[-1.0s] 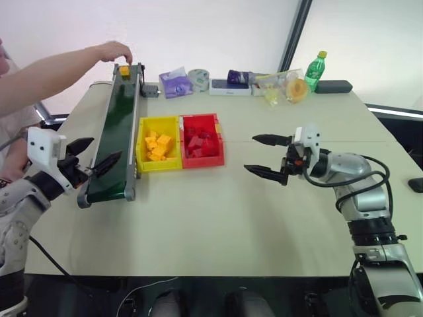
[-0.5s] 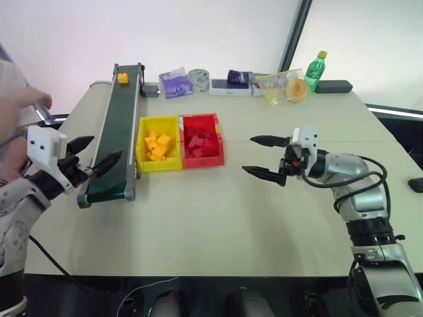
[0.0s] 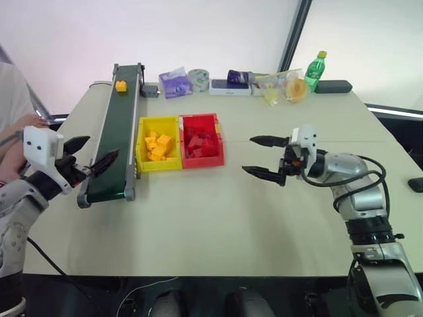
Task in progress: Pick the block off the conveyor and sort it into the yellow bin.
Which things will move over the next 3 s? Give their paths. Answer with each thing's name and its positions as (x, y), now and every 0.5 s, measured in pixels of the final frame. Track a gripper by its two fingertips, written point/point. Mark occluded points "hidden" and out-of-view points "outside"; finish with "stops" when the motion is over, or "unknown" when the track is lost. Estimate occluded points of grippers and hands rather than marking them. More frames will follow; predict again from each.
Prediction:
yellow toy block: (121, 86) (119, 96) (117, 106) (115, 118) (113, 130) (111, 143) (108, 157)
left gripper: (91, 137)/(120, 149) (85, 134)/(116, 146) (85, 133)/(116, 145) (84, 135)/(115, 145) (84, 140)/(114, 146) (92, 148)/(115, 150) (100, 156)/(117, 154)

